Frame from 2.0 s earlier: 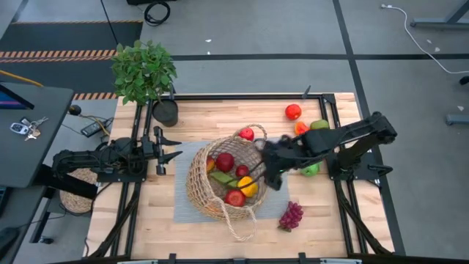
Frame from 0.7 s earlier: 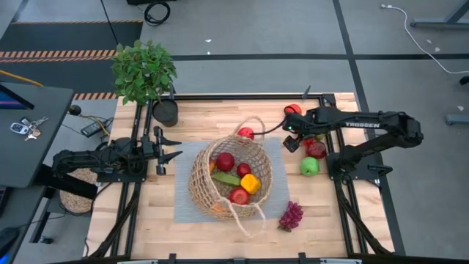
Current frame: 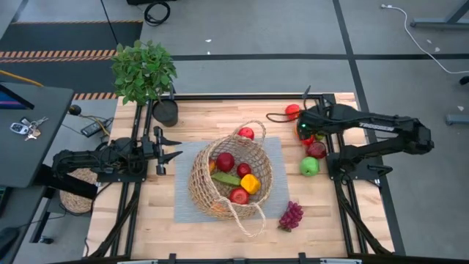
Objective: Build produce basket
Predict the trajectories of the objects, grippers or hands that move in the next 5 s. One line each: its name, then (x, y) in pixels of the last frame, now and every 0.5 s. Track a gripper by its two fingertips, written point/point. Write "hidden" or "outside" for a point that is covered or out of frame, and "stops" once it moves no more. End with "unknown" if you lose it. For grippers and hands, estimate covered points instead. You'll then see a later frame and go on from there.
orange-red round fruit: (293, 112) (293, 112) (293, 112) (293, 111) (290, 107) (288, 102) (275, 113) (259, 127) (244, 142) (241, 143) (238, 145)
robot's right gripper: (307, 131)/(324, 126) (294, 132)/(308, 126) (289, 116)/(302, 108) (283, 107)/(296, 98) (284, 114)/(297, 107) (280, 107)/(292, 100) (268, 112)/(272, 99) (256, 151)/(255, 128) (239, 153)/(239, 134) (232, 156)/(229, 146) (230, 157)/(230, 141)

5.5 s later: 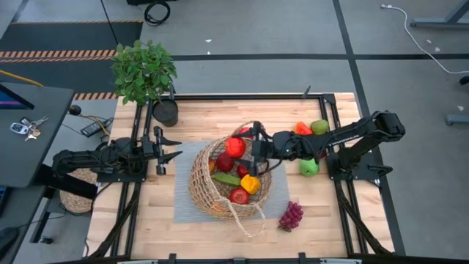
orange-red round fruit: (235, 147) (236, 153) (237, 160) (239, 166) (243, 172) (233, 183) (234, 189) (233, 190) (232, 191) stops
robot's right gripper: (230, 158)/(232, 137) (229, 159)/(232, 144) (230, 160)/(234, 146) (233, 175)/(233, 155) (240, 185)/(237, 167) (240, 186)/(237, 166) (255, 153)/(256, 130) (267, 139)/(273, 122) (257, 131)/(265, 118) (247, 136)/(254, 122) (238, 141)/(244, 127)

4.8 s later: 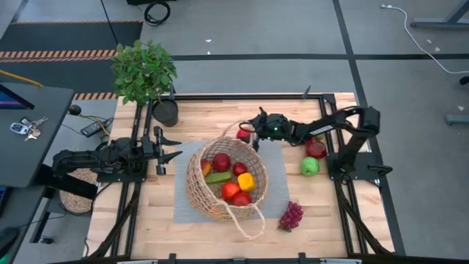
red pomegranate: (245, 135) (245, 136) (246, 131) (251, 133) (257, 141) (260, 150) (249, 159) (236, 162) (230, 164) (229, 169) (229, 172)
robot's right gripper: (238, 138)/(244, 123) (239, 143)/(244, 128) (240, 141)/(246, 128) (247, 122)/(253, 108) (259, 144)/(258, 124) (262, 160)/(258, 138) (243, 167)/(245, 146) (230, 173)/(229, 154) (227, 176)/(222, 161) (220, 181)/(218, 163) (225, 168)/(231, 146)

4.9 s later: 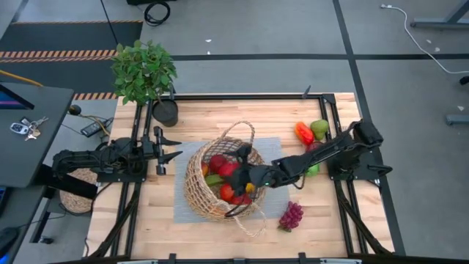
green apple: (309, 166) (309, 166) (309, 166) (309, 166) (309, 166) (309, 166) (309, 166) (305, 165) (297, 161) (277, 149) (263, 146)
robot's right gripper: (221, 174)/(224, 152) (247, 161)/(254, 141) (268, 156)/(276, 141) (279, 166)/(288, 154) (302, 169)/(316, 160) (304, 171)/(316, 159) (304, 170)/(315, 159) (305, 169)/(313, 161) (296, 164)/(305, 155) (276, 153)/(284, 142) (268, 149)/(275, 134)

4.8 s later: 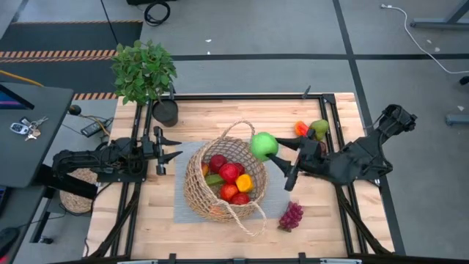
green apple: (264, 146) (262, 145) (253, 152) (239, 158) (225, 163) (217, 162) (210, 161) (205, 160) stops
robot's right gripper: (267, 154)/(274, 140) (266, 156)/(271, 138) (256, 163)/(259, 154) (244, 166)/(245, 157) (228, 172)/(227, 160) (226, 169)/(227, 152) (251, 152)/(261, 132) (283, 149)/(295, 136) (292, 140)/(306, 131) (293, 133)/(306, 125) (297, 135)/(306, 128)

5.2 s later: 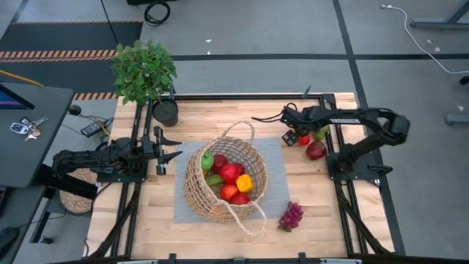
red-yellow mango: (302, 133) (280, 120) (268, 138) (242, 161) (240, 161) (237, 164) (232, 165) (224, 167) (219, 172) (214, 183) (209, 193)
robot's right gripper: (293, 136)/(303, 129) (272, 121)/(278, 111) (261, 145)/(268, 129) (234, 169)/(240, 151) (235, 167)/(237, 155) (235, 166)/(230, 161) (229, 168)/(226, 159) (214, 180)/(215, 162) (220, 179)/(222, 164) (219, 179)/(222, 160) (245, 168)/(252, 149)

